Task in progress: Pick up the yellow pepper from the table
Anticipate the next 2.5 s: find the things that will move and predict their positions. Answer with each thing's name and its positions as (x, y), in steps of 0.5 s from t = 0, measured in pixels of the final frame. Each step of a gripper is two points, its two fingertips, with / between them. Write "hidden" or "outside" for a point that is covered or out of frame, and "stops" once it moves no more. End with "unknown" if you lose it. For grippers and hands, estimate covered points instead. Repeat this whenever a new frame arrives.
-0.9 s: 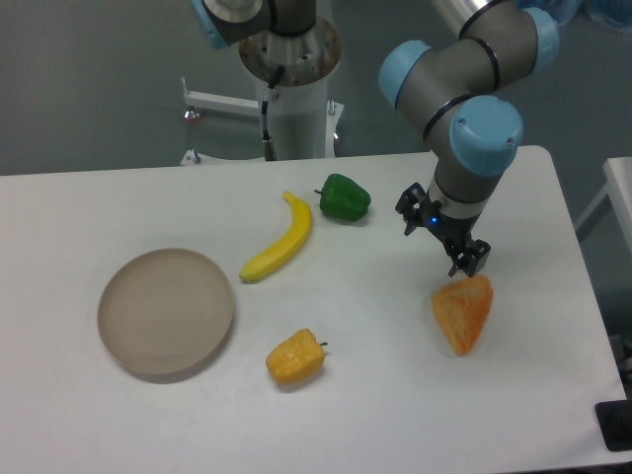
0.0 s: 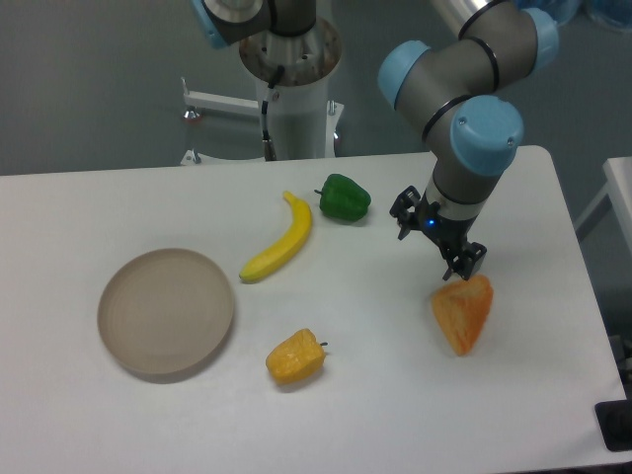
yellow pepper: (295, 357) (295, 357) (295, 357) (295, 357) (294, 357) (340, 311)
gripper: (449, 274)/(407, 237) (390, 309)/(349, 272) (344, 345)/(307, 306) (317, 366)/(285, 325) (314, 375)/(286, 338) (334, 330)/(325, 321)

